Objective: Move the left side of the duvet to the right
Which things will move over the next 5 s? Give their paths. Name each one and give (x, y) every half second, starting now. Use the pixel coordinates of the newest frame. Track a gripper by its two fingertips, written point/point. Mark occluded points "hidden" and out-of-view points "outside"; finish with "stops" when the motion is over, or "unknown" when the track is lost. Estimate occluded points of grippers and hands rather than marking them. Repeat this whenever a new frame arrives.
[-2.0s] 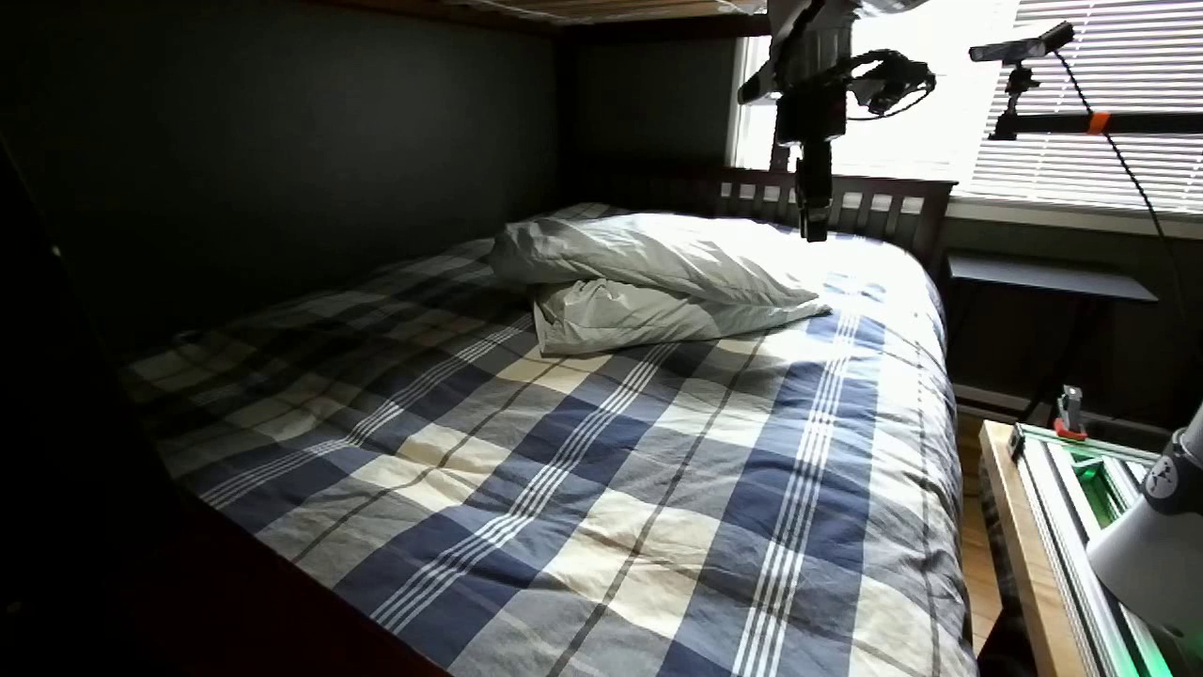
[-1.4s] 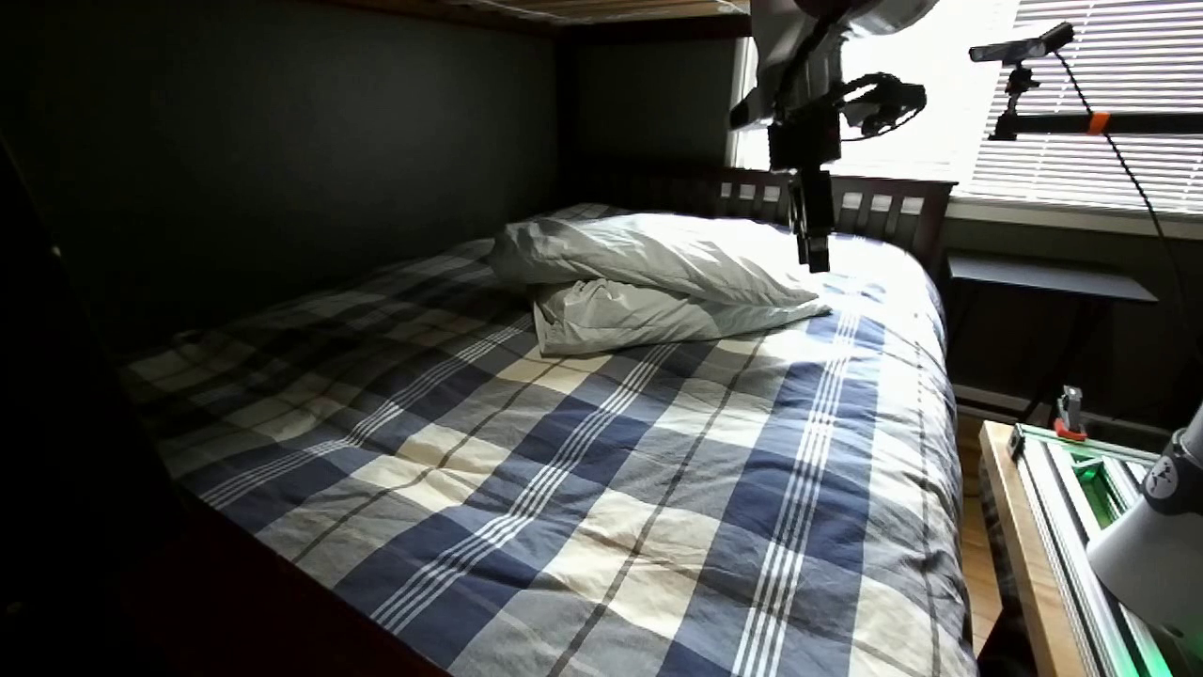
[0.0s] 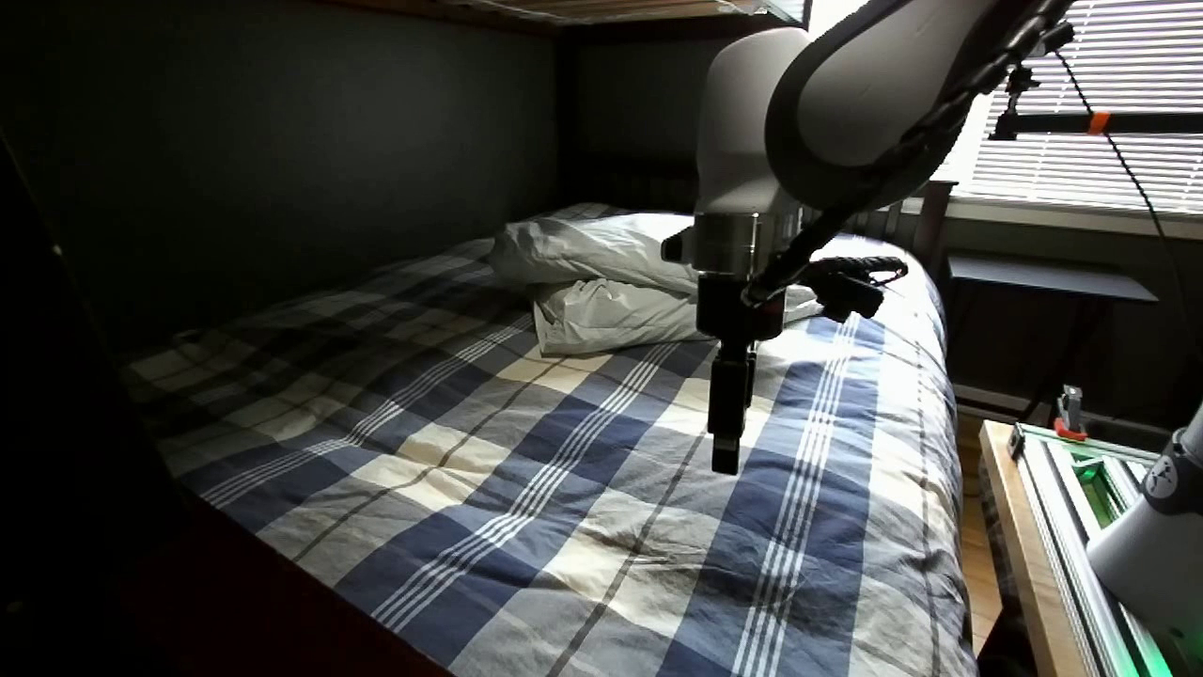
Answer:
gripper: (733, 431)/(725, 471) (708, 471)/(704, 524) (682, 565)/(650, 639) (657, 619)/outside (653, 607)/outside (643, 621)/outside (615, 659)/outside outside outside outside outside

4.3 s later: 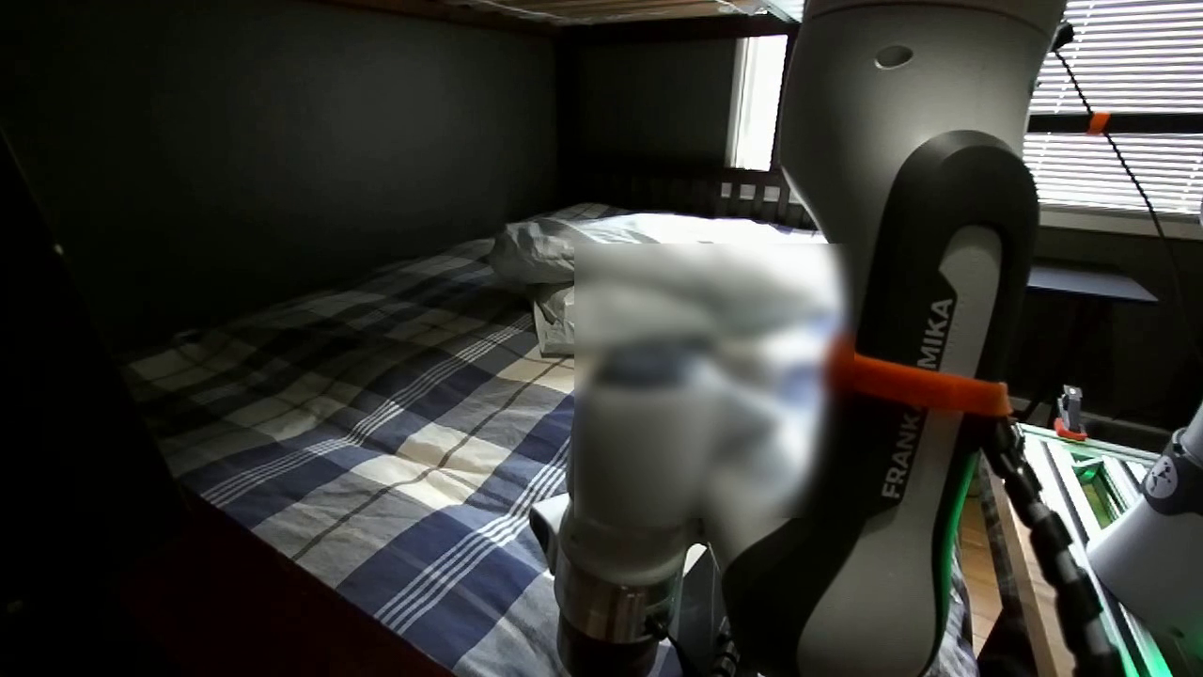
blue plaid duvet: (601, 440) (601, 440) (601, 436) (619, 415) (633, 380) (645, 357) (645, 359) (648, 355) (656, 352) (654, 339) (647, 322)
gripper: outside outside (604, 628)/(604, 630) (641, 429)/(640, 430) (694, 288)/(693, 289) (748, 223)/(746, 224) (742, 231)/(741, 232) (728, 231)/(727, 232) (713, 192)/(712, 193) (701, 173)/(699, 173) (700, 128)/(699, 128)

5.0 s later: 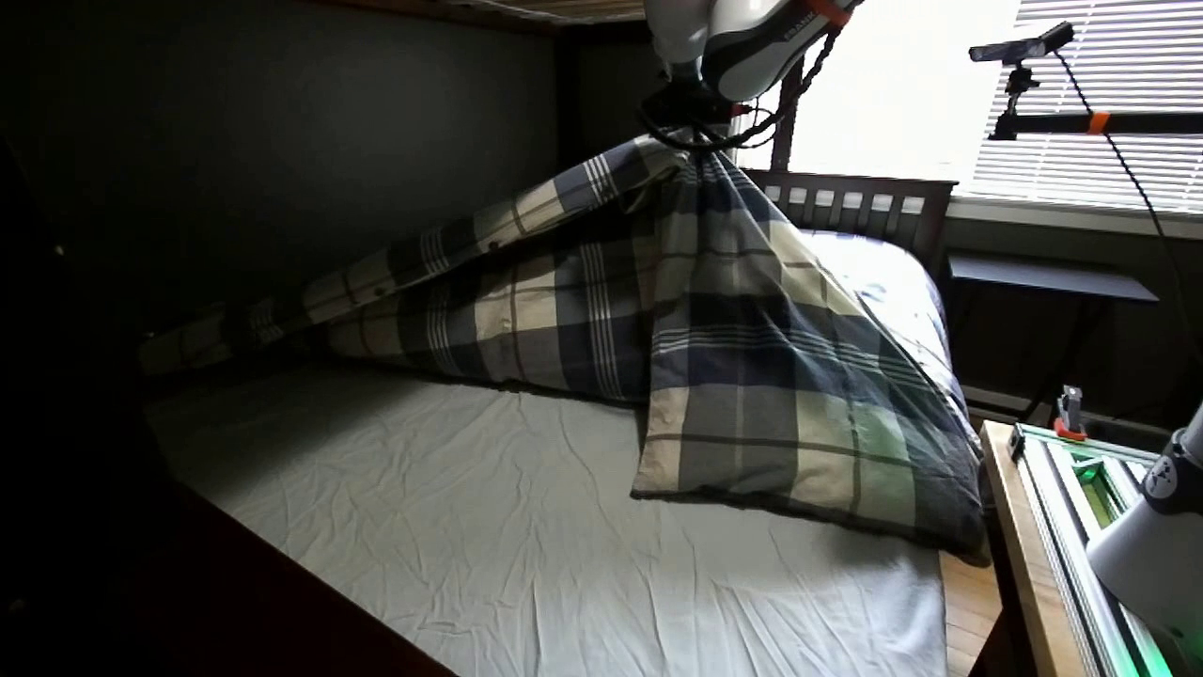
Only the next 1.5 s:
gripper: (700, 128)/(699, 128) (697, 110)/(688, 109) (738, 88)/(702, 95) (732, 125)/(686, 146)

